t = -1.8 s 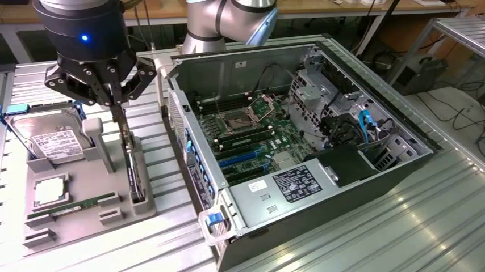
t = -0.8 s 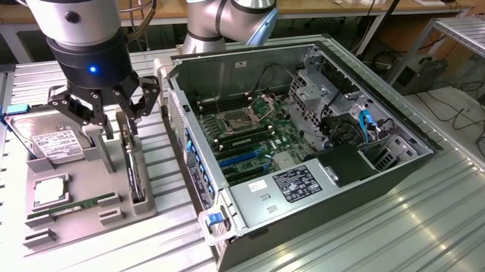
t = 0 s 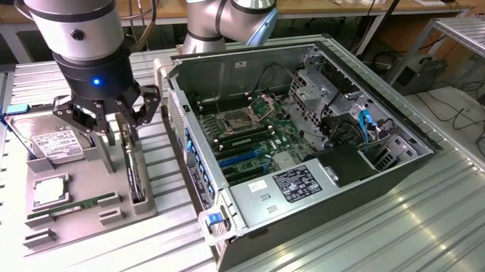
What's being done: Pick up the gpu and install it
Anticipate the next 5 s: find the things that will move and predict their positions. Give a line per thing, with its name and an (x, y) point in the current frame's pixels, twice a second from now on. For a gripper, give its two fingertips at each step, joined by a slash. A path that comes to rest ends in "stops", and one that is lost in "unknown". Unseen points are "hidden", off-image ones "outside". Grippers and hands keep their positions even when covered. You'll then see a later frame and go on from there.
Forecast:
black two-finger gripper: (112, 145)/(136, 141) (113, 150)/(137, 145) (113, 155)/(137, 150) (114, 158)/(137, 154) (115, 162)/(138, 157) (117, 165)/(139, 161) (117, 167)/(140, 162) (118, 168)/(140, 163) stops

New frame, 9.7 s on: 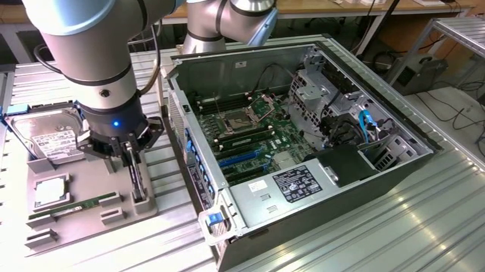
graphics card with black fan: (133, 164) (132, 159) (131, 154) (129, 148) (128, 141) (127, 133) (126, 125) (131, 117) (142, 109) (157, 106) (173, 104)
black two-finger gripper: (127, 166)/(139, 163) (125, 161)/(138, 158) (123, 156)/(137, 153) (122, 150)/(135, 147) (120, 143)/(135, 140) (119, 135)/(134, 132) (117, 128)/(133, 125) (123, 119)/(139, 116) (132, 110)/(149, 107) (147, 105)/(164, 102) (164, 102)/(179, 99)

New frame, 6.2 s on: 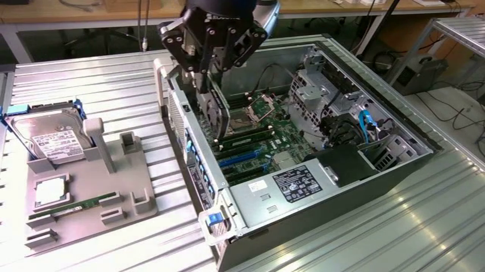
graphics card with black fan: (211, 99) (226, 99) (240, 98) (254, 98) (266, 99) (274, 100) stops
black two-finger gripper: (203, 93)/(217, 90) (218, 94)/(231, 90) (233, 94)/(245, 91) (248, 95)/(259, 91) (261, 96)/(272, 92) (270, 96)/(280, 93) (274, 97)/(283, 93) stops

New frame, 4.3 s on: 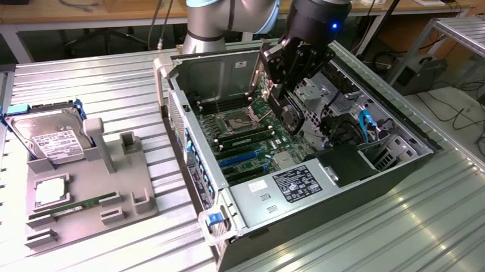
black two-finger gripper: (274, 97)/(283, 94) (275, 98)/(283, 94) (275, 99)/(283, 94) (276, 99)/(283, 94) (277, 100)/(283, 94) (278, 100)/(283, 95) (279, 101)/(284, 95) (280, 101)/(284, 96) (282, 102)/(285, 96) stops

